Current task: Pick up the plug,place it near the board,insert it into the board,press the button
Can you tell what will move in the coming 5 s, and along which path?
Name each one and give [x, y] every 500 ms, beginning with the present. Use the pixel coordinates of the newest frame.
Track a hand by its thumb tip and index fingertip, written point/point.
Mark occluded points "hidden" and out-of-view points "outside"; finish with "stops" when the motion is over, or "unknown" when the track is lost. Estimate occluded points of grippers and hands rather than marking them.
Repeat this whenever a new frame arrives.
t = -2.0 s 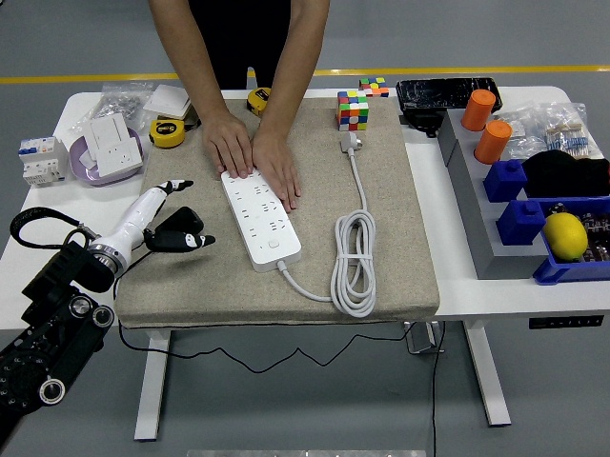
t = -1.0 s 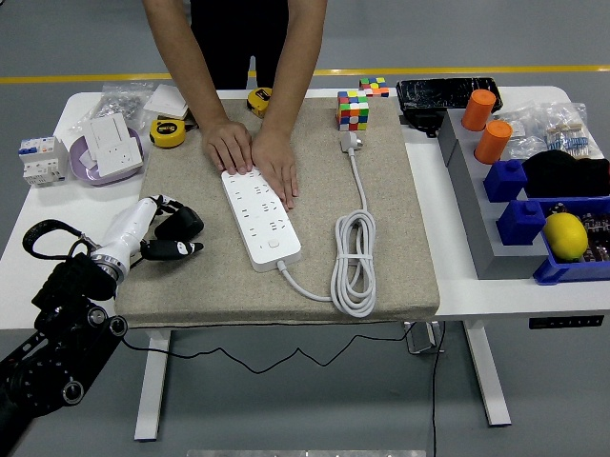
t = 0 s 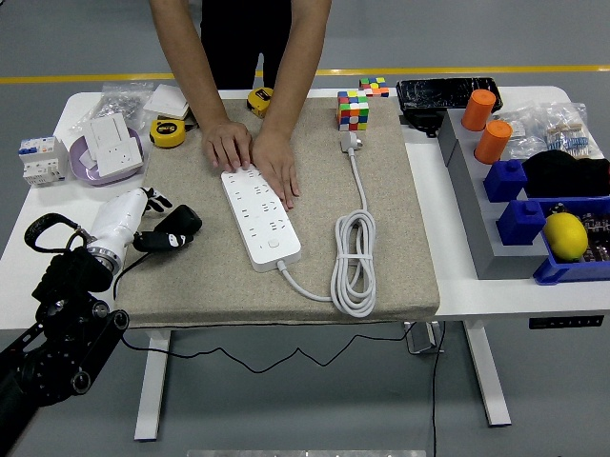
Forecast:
black power adapter plug: [178, 224] [178, 224] [179, 223] [196, 202] [227, 187] [236, 198] [235, 207] [235, 211] [228, 212] stops
left robot hand: [192, 238]/[171, 206] [194, 234]/[175, 208] [195, 233]/[177, 208] [211, 215]/[195, 187] [240, 204]/[231, 171] [248, 214]/[243, 182] [247, 223]/[242, 191] [247, 226]/[242, 194] [238, 228]/[234, 195] stops

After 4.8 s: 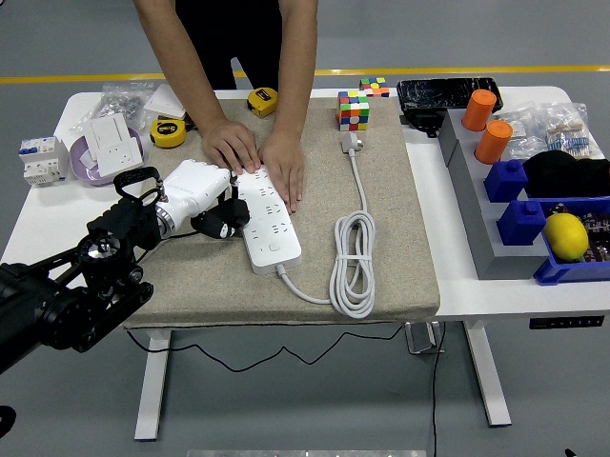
left robot hand: [237, 231]/[235, 199] [240, 231]/[238, 199] [242, 232]/[247, 185] [253, 232]/[257, 175] [287, 155]/[262, 103] [173, 189]/[201, 145] [183, 224]/[207, 196] [213, 215]/[213, 203] [230, 211]/[224, 199] [246, 207]/[234, 196] [256, 207]/[245, 195]

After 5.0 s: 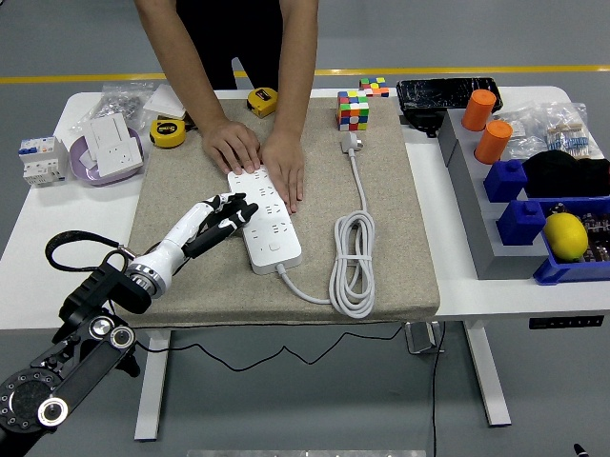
left robot hand: [256, 207]/[245, 195] [266, 207]/[254, 194] [280, 208]/[263, 189] [264, 203]/[243, 179] [251, 210]/[228, 185] [248, 225]/[226, 203] [257, 225]/[236, 201] [268, 224]/[249, 199] [279, 224]/[259, 199] [287, 205]/[268, 175] [281, 198]/[265, 180]

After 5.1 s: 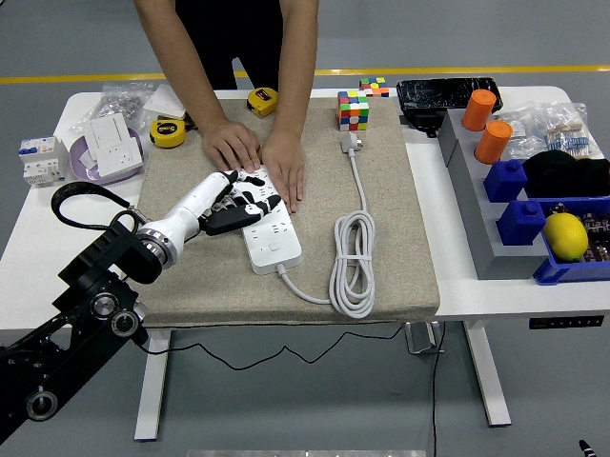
left robot hand: [279, 198]/[264, 183] [271, 248]/[281, 220] [265, 265]/[276, 239] [262, 273]/[275, 246] [261, 259]/[272, 229] [234, 189]/[237, 148] [194, 178]/[164, 128] [189, 191]/[173, 146] [204, 224]/[213, 200] [223, 247]/[233, 226] [243, 259]/[256, 237]

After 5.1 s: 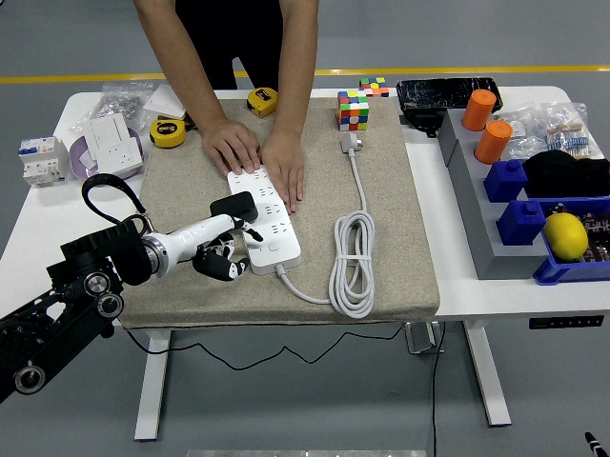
left robot hand: [247, 261]/[261, 239] [258, 267]/[274, 242] [259, 272]/[274, 248] [260, 269]/[274, 246] [257, 269]/[273, 245] [260, 270]/[274, 246] [258, 273]/[274, 247] [260, 236]/[276, 218] [259, 153]/[260, 125] [256, 158]/[235, 119] [258, 215]/[247, 172]

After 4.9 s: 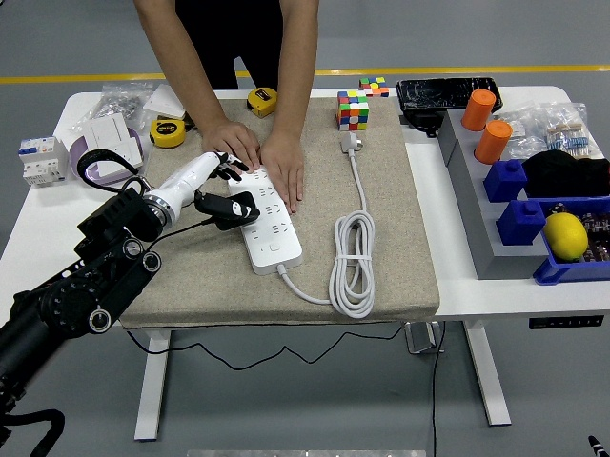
black power adapter plug: [234, 210] [234, 210] [234, 210] [234, 210] [234, 209] [234, 210] [234, 210] [232, 197] [196, 181] [186, 210] [188, 226]
left robot hand: [258, 212]/[247, 169] [254, 225]/[247, 184] [244, 228]/[239, 192] [244, 227]/[242, 191] [246, 226]/[243, 190] [247, 227]/[241, 192] [247, 226]/[239, 193] [244, 212]/[234, 180] [211, 197]/[194, 167] [199, 223]/[184, 195] [204, 221]/[190, 184]

